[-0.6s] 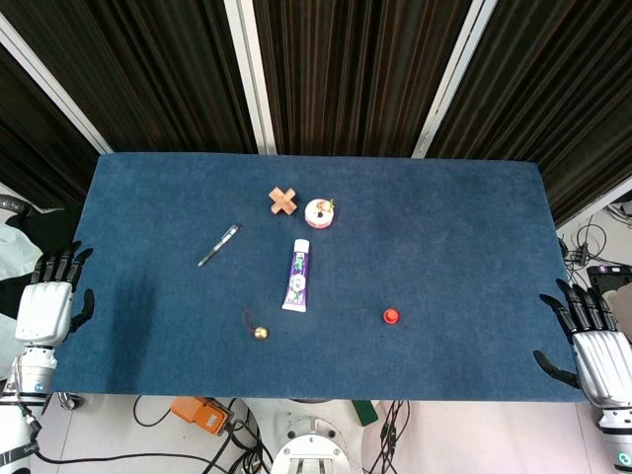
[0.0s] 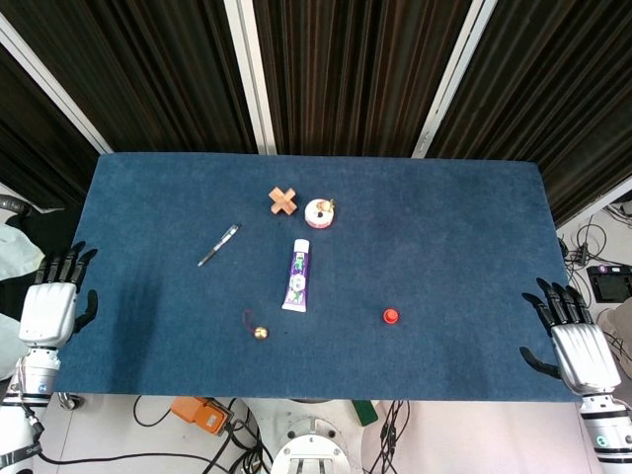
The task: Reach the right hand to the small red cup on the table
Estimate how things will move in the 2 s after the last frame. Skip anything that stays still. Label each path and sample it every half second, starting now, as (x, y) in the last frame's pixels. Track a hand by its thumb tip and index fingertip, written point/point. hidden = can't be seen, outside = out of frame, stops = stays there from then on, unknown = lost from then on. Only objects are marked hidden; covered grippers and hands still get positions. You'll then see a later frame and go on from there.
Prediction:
right robot hand: (521, 349)/(523, 294) (457, 332)/(449, 291) (398, 326)/(387, 298) (391, 327)/(386, 308) (392, 315)/(388, 299)

